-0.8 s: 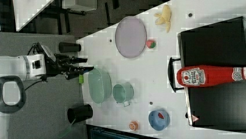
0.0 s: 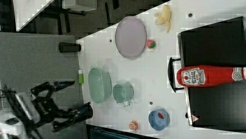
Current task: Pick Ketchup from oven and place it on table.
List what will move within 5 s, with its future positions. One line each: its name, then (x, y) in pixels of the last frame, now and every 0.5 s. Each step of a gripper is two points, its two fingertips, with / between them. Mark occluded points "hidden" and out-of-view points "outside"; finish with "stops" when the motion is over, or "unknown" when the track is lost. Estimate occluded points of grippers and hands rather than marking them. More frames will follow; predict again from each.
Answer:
red plush ketchup bottle: (211, 76) (211, 76) (211, 76) (214, 78) (217, 80) (214, 78) (201, 73) (165, 67) (140, 64) (117, 61) (132, 67)
black robot gripper: (75, 82)/(90, 103) (122, 74)/(134, 97) (166, 67)/(175, 93) (178, 68)/(184, 92) (190, 70)/(193, 92) (192, 68)/(193, 90) (180, 64)/(182, 86) (148, 63)/(153, 82) (128, 63)/(135, 78) (109, 64)/(118, 75) (122, 68)/(130, 79)

